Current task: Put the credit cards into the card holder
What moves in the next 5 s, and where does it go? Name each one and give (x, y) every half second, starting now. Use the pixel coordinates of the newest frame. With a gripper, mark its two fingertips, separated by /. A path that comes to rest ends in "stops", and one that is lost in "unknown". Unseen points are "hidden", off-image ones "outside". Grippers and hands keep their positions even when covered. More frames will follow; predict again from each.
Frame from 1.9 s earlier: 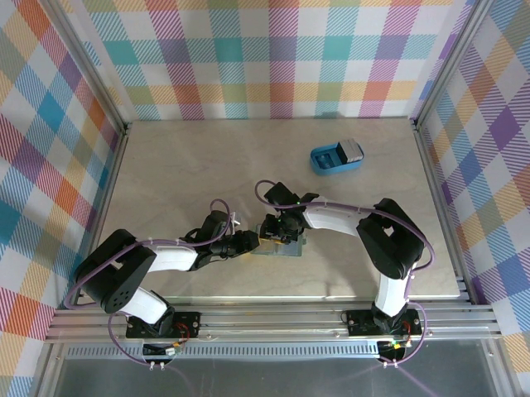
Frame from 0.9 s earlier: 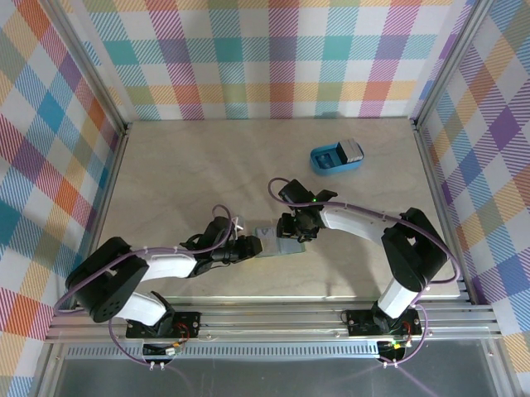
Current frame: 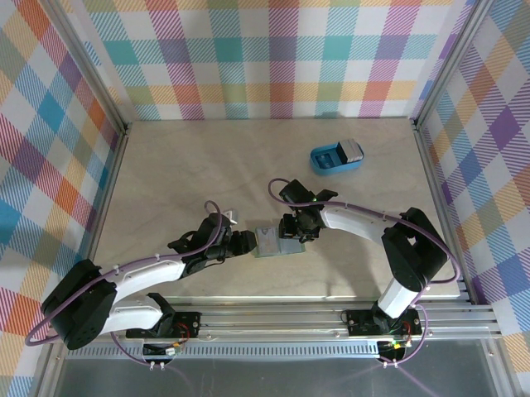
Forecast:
robot's right gripper: (286, 235)/(299, 236) (286, 235)/(299, 235) (288, 234)/(301, 234) (286, 233)/(299, 232) (284, 234)/(294, 234) (278, 236)/(287, 237) (278, 233)/(288, 234) (287, 232)/(300, 232) stops

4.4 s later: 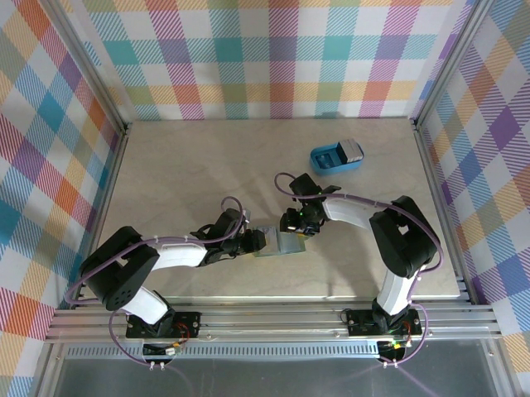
robot's left gripper: (256, 242)/(264, 241) (257, 241)/(265, 240) (257, 241)/(265, 239) (253, 236)/(262, 235) (248, 237)/(257, 236) (248, 237)/(256, 236) (246, 238)/(255, 237) (252, 231)/(262, 231) (254, 227)/(264, 226) (254, 219)/(264, 219) (258, 217)/(268, 216)
robot's right gripper: (285, 232)/(297, 233) (285, 230)/(297, 231) (283, 231)/(294, 232) (275, 230)/(285, 232) (269, 235)/(279, 237) (262, 235)/(273, 237) (269, 216)/(280, 217) (301, 203)/(313, 204) (319, 193)/(333, 195) (326, 176)/(340, 178) (336, 157)/(352, 154)

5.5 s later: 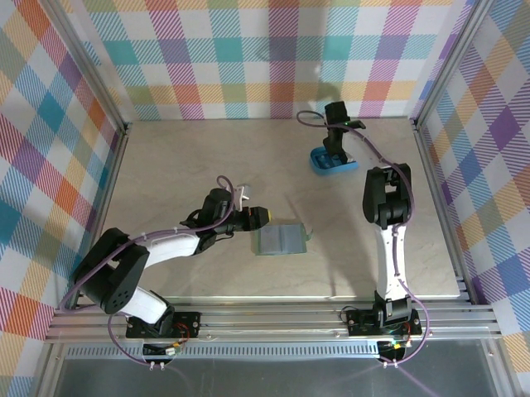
black VIP credit card: (342, 153) (342, 153) (342, 153) (341, 153) (340, 152) (339, 149) (339, 150) (328, 156) (315, 189) (308, 192) (297, 206)
robot's left gripper: (260, 214)/(269, 214) (260, 214)/(269, 213) (261, 213)/(270, 213) (261, 211)/(270, 211) (262, 211)/(270, 210) (262, 212)/(270, 211) (263, 212)/(271, 211) (263, 211)/(270, 209) (247, 198)/(254, 196) (242, 199)/(248, 194) (229, 194)/(235, 189)
robot's right gripper: (338, 149)/(355, 139) (341, 153)/(357, 140) (342, 155)/(357, 142) (343, 153)/(356, 142) (345, 151)/(355, 142) (348, 143)/(356, 136) (349, 142)/(352, 140) (334, 144)/(334, 143) (317, 189)/(317, 188) (309, 191)/(309, 190) (299, 208)/(299, 207)

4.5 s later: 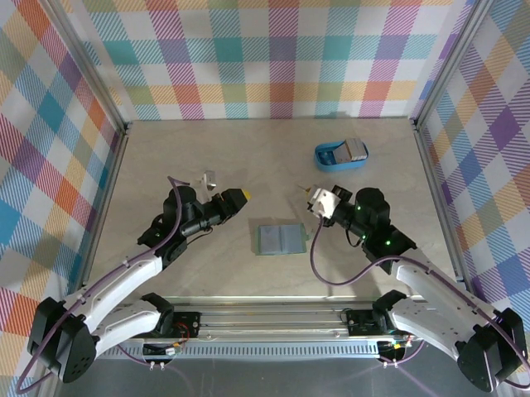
black VIP credit card: (308, 192) (297, 206) (291, 211) (280, 211) (276, 206) (269, 199) (260, 192) (256, 188) (262, 190) stops
robot's left gripper: (242, 199)/(248, 194) (230, 194)/(235, 189) (235, 197)/(239, 192) (262, 208)/(266, 203) (267, 206)/(267, 206) (254, 194)/(254, 194) (248, 192)/(248, 192) (248, 190)/(248, 190) (255, 194)/(255, 194) stops
robot's right gripper: (309, 191)/(309, 191) (299, 208)/(299, 207) (290, 213)/(291, 212) (277, 212)/(277, 212) (272, 207)/(272, 206) (286, 208)/(298, 194) (288, 209)/(295, 211) (288, 198)/(290, 205) (273, 194)/(274, 199) (269, 197)/(270, 199) (270, 196)/(271, 197)

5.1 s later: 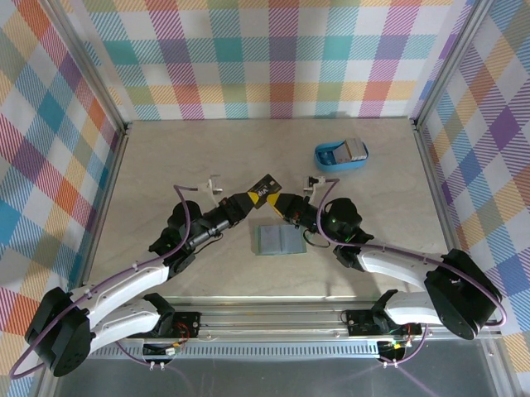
black VIP credit card: (264, 191) (270, 194) (269, 201) (265, 208) (260, 209) (259, 208) (262, 206) (265, 205) (268, 204) (276, 217) (284, 229)
robot's left gripper: (255, 198)/(258, 196) (237, 195)/(243, 190) (257, 200)/(260, 196) (261, 193)/(261, 193) (248, 193)/(248, 193) (252, 197)/(253, 197) (254, 194)/(254, 194) (256, 193)/(256, 193) (247, 198)/(254, 190) (235, 221)/(246, 211) (241, 230)/(251, 221)
robot's right gripper: (270, 196)/(271, 196) (279, 201)/(279, 201) (274, 209)/(274, 209) (275, 204)/(277, 208) (296, 209)/(301, 215) (287, 209)/(290, 215) (277, 204)/(278, 209) (271, 207)/(271, 209) (275, 209)/(275, 209) (292, 228)/(292, 228) (293, 238)/(294, 238)

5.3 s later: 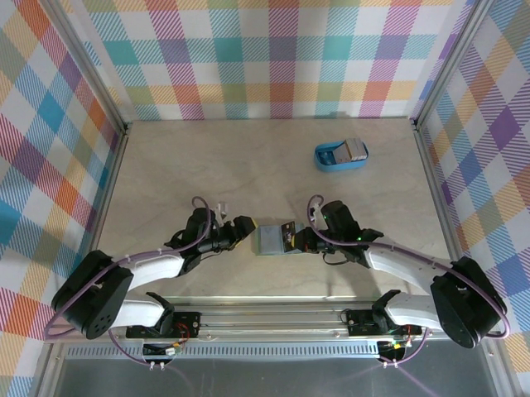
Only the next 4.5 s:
robot's left gripper: (246, 233)/(256, 225) (256, 234)/(266, 227) stops

